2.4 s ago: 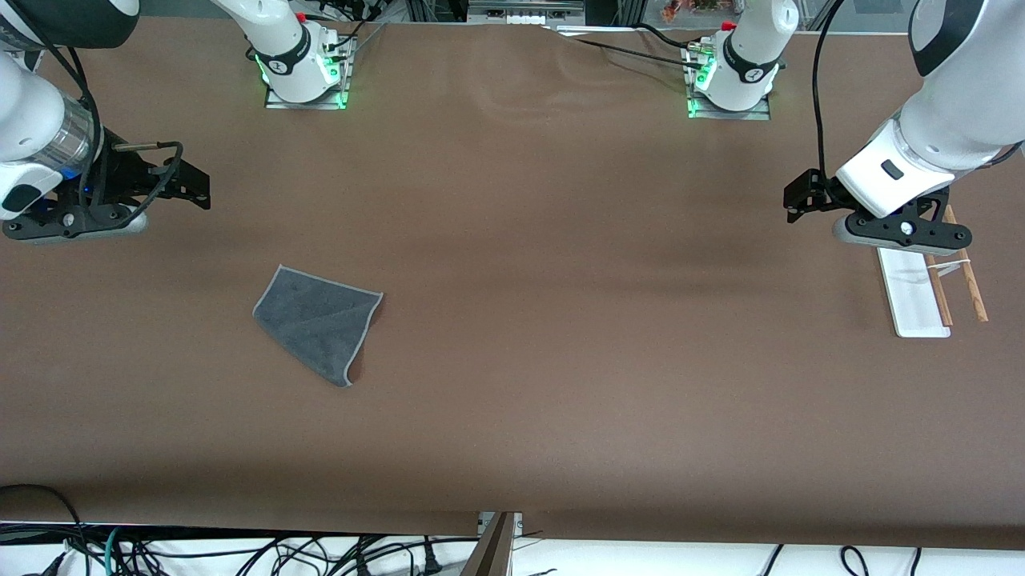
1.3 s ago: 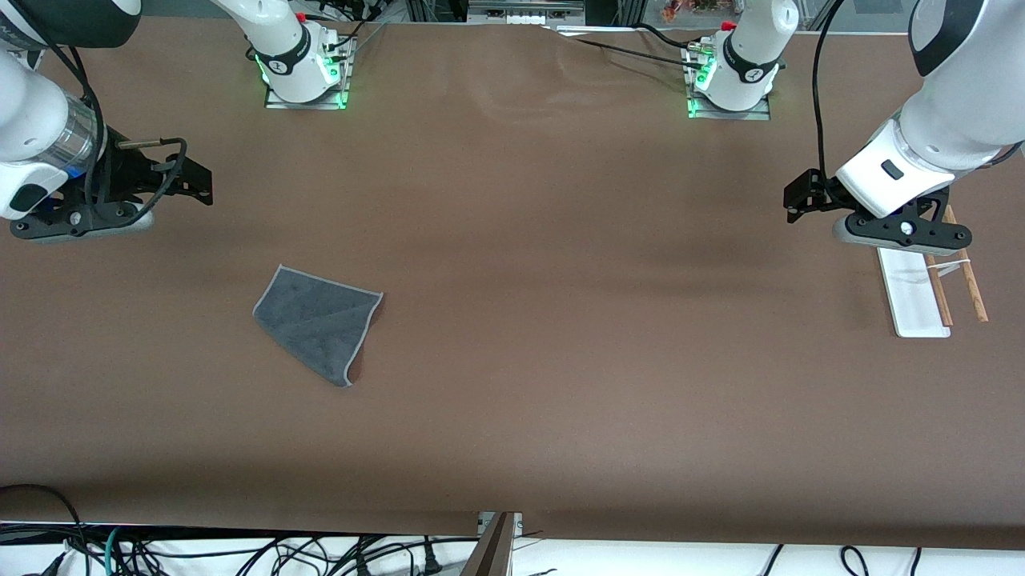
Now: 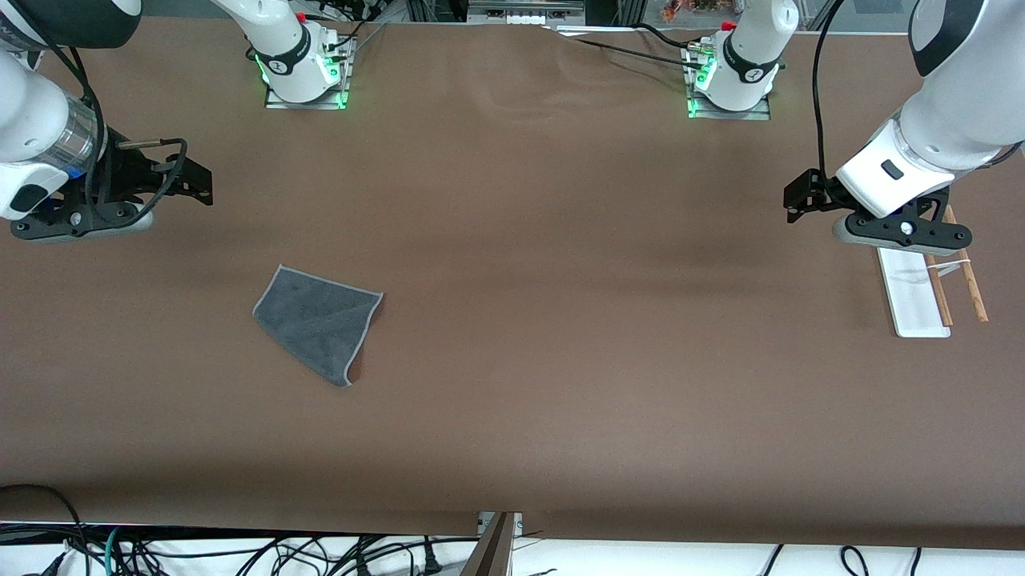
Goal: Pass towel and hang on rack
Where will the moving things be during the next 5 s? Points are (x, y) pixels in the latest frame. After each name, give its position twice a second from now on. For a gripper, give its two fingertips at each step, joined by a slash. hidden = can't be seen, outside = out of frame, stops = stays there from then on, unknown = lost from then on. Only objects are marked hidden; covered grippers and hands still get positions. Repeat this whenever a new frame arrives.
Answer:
grey and pink towel: (320, 322) (320, 322) (320, 322) (320, 322) (320, 322) (320, 322) (321, 321) (327, 318) (340, 312) (408, 287) (490, 259)
robot's right gripper: (144, 208)/(207, 200) (154, 216)/(215, 208) (206, 280)/(260, 276) (291, 337)/(337, 333) (309, 368)/(351, 364) (321, 373)/(356, 369) (330, 372)/(350, 370) (340, 371)/(341, 371) (342, 340)/(343, 340) (394, 285)/(395, 285) (482, 239)/(482, 239)

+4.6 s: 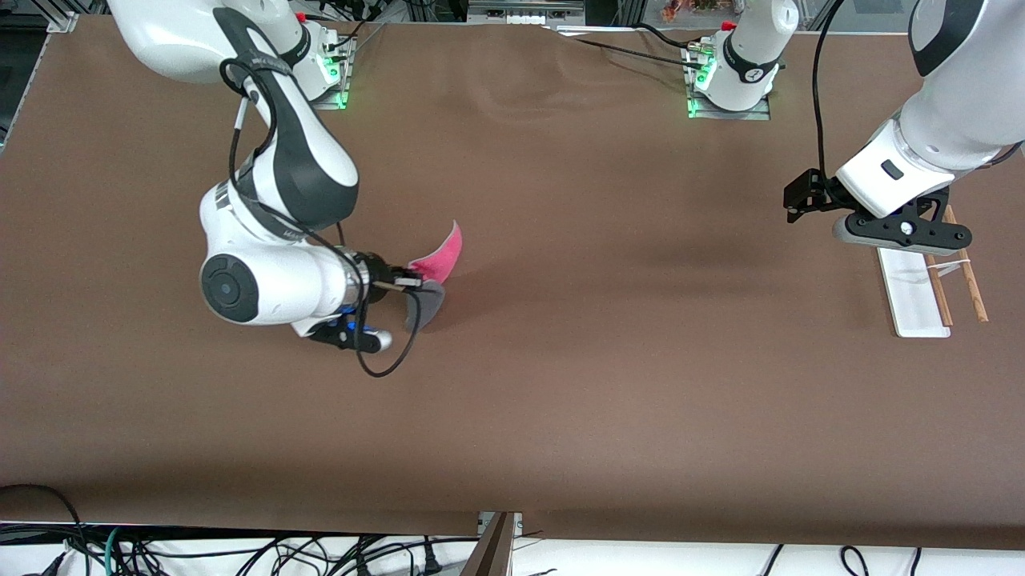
grey and pink towel: (428, 280) (510, 253) (572, 235) (607, 230) (614, 230) (618, 230) (615, 229) (637, 244) (683, 266) (773, 268) (906, 278)
robot's left gripper: (793, 216)/(856, 225) (792, 217)/(855, 226) (726, 235)/(776, 251) (671, 214)/(707, 249) (686, 172)/(711, 223) (645, 179)/(672, 230) (644, 205)/(658, 228) (656, 218)/(657, 219) (698, 219)/(699, 220) (824, 242)/(824, 243) (949, 239)/(950, 240)
robot's right gripper: (413, 274)/(414, 274) (501, 231)/(502, 232) (570, 208)/(571, 209) (618, 200)/(619, 201) (626, 201)/(626, 202) (626, 201)/(626, 202) (626, 201)/(626, 202) (625, 201)/(626, 204) (606, 191)/(624, 229) (532, 204)/(556, 252) (397, 206)/(432, 238)

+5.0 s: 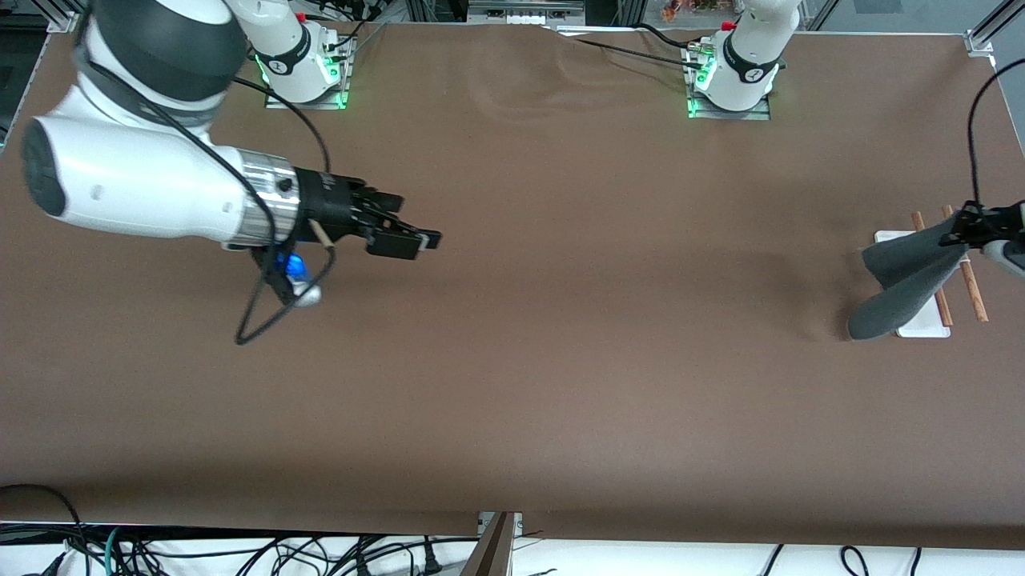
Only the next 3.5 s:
grey and pink towel: (905, 278) (924, 265) (939, 253) (932, 253) stops
robot's left gripper: (945, 240)/(946, 241) (1013, 226)/(1014, 226) (1013, 262)/(1014, 263) (998, 263)/(1014, 272) outside (984, 256)/outside (869, 254)/(930, 270) (832, 220)/(895, 224)
robot's right gripper: (402, 206)/(437, 240) (271, 188)/(312, 205) (153, 198)/(210, 196) (148, 207)/(207, 203) (138, 211)/(200, 207) (132, 212)/(196, 209) (119, 218)/(183, 215) (119, 219)/(183, 216)

